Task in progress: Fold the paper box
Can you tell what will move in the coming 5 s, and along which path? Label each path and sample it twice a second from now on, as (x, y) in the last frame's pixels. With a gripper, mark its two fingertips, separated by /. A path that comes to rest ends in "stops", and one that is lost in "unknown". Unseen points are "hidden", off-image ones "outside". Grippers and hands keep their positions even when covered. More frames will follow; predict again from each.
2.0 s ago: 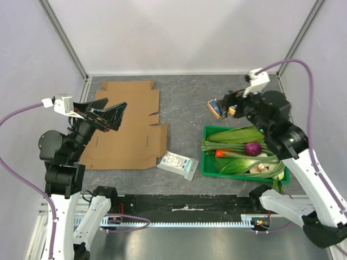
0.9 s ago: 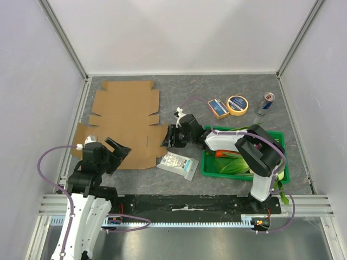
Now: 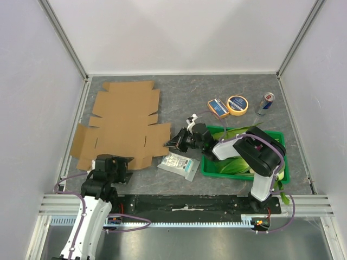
brown cardboard box blank: (123, 128) (124, 123) (97, 108) (116, 79) (149, 88) (152, 96) (155, 92) (145, 71) (151, 71) (153, 82) (156, 86)
robot's left gripper: (131, 172)/(132, 158) (129, 155)/(129, 154) (113, 132)/(113, 132) (118, 96)/(118, 96) (134, 114)/(134, 114) (139, 118)/(139, 118) (140, 116)/(140, 116) (94, 104)/(108, 102) (94, 98)/(108, 94) (116, 92)/(116, 92) (116, 90)/(116, 90)
robot's right gripper: (164, 145)/(164, 145) (165, 145)/(168, 149) (177, 128)/(190, 120) (171, 110)/(182, 95) (168, 55)/(180, 32) (157, 56)/(166, 35) (160, 38)/(160, 38) (183, 11)/(183, 11) (203, 33)/(203, 33) (203, 61)/(206, 61) (203, 57)/(220, 40)

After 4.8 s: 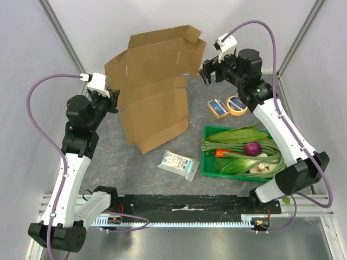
brown cardboard box blank: (155, 87) (157, 85) (160, 83) (158, 86) (146, 99) (137, 117) (142, 124) stops
robot's left gripper: (118, 89)/(118, 89) (118, 93)/(118, 93) (123, 98)/(123, 98) (122, 98)/(122, 98) (88, 91)/(97, 94) (92, 87)/(106, 88) (136, 83)/(142, 84) (147, 66)/(153, 66) (154, 66)/(154, 66) (160, 87)/(161, 86) (154, 89)/(159, 89)
robot's right gripper: (200, 70)/(216, 60) (181, 47)/(193, 19) (161, 63)/(164, 40) (163, 65)/(163, 61) (154, 62)/(154, 62) (170, 81)/(170, 81) (168, 86)/(168, 86) (169, 86)/(169, 86) (167, 86)/(167, 86) (165, 86)/(165, 86) (168, 85)/(168, 85)

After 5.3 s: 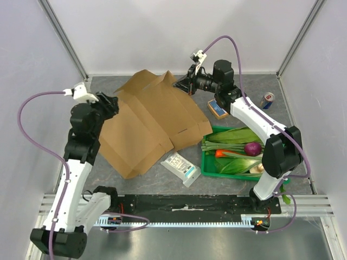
brown cardboard box blank: (149, 123) (146, 126) (146, 119) (149, 120) (152, 123) (155, 126) (157, 128) (159, 131) (160, 131) (160, 129) (158, 123)
robot's left gripper: (108, 101)/(116, 97) (103, 97)/(105, 95) (117, 91)/(119, 90) (120, 94)/(122, 93) (124, 98)/(128, 96) (126, 103)/(130, 102) (125, 105)/(130, 104) (127, 113)/(132, 112) (131, 114)/(134, 113) (127, 113)/(132, 112) (126, 112)/(129, 110)
robot's right gripper: (173, 84)/(173, 84) (171, 86)/(171, 86) (176, 78)/(176, 78) (177, 75)/(177, 75) (176, 73)/(176, 73) stops

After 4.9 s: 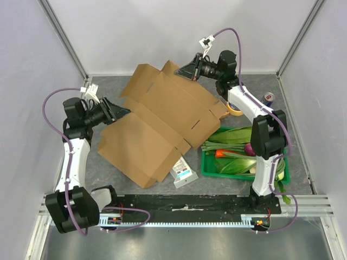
brown cardboard box blank: (159, 123) (157, 122) (158, 121) (160, 120) (160, 126) (158, 128) (158, 133) (149, 133) (145, 135) (142, 133) (138, 121)
robot's left gripper: (126, 112)/(130, 110) (114, 102)/(120, 101) (121, 98)/(126, 98) (132, 100)/(133, 100) (136, 113)/(137, 113) (136, 119)/(140, 117) (125, 109)/(133, 108) (128, 89)/(135, 86) (131, 84)/(133, 73) (132, 84)/(132, 78) (122, 78)/(122, 78)
robot's right gripper: (175, 72)/(175, 72) (175, 70)/(175, 70) (175, 69)/(175, 69) (177, 67)/(177, 67) (170, 75)/(170, 75) (166, 78)/(166, 78) (167, 81)/(167, 81) (145, 80)/(145, 80) (141, 83)/(141, 83) (136, 85)/(136, 85) (134, 88)/(139, 74)

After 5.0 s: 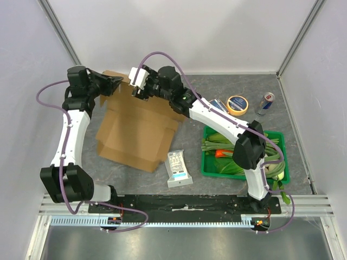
brown cardboard box blank: (138, 121) (144, 123) (145, 126) (145, 127) stops
robot's left gripper: (122, 78)/(122, 78) (120, 88)/(120, 88) (121, 95)/(121, 95) (121, 96)/(121, 96) (121, 96)/(121, 96) (121, 98)/(121, 98) (122, 98)/(122, 98) (123, 99)/(123, 99) (123, 100)/(123, 100) (114, 112)/(117, 103) (122, 131)/(122, 131)
robot's right gripper: (134, 89)/(139, 74) (141, 89)/(157, 83) (142, 106)/(152, 109) (150, 97)/(155, 104) (153, 97)/(155, 103) (152, 93)/(155, 102) (144, 102)/(152, 113) (149, 93)/(152, 101) (151, 99)/(152, 99) (152, 98)/(152, 98) (154, 96)/(154, 96)

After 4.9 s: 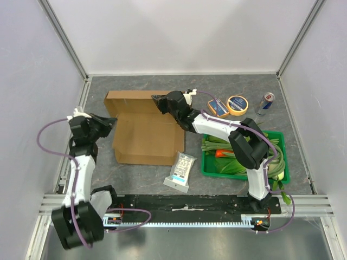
robot's left gripper: (116, 119)/(116, 119) (118, 140)/(118, 140) (113, 135)/(115, 128) (104, 119)/(111, 111) (106, 111)/(113, 105) (107, 96)/(110, 88) (114, 102)/(116, 94) (115, 96)/(116, 94) (116, 98)/(118, 91) (112, 99)/(113, 92) (111, 99)/(111, 94)

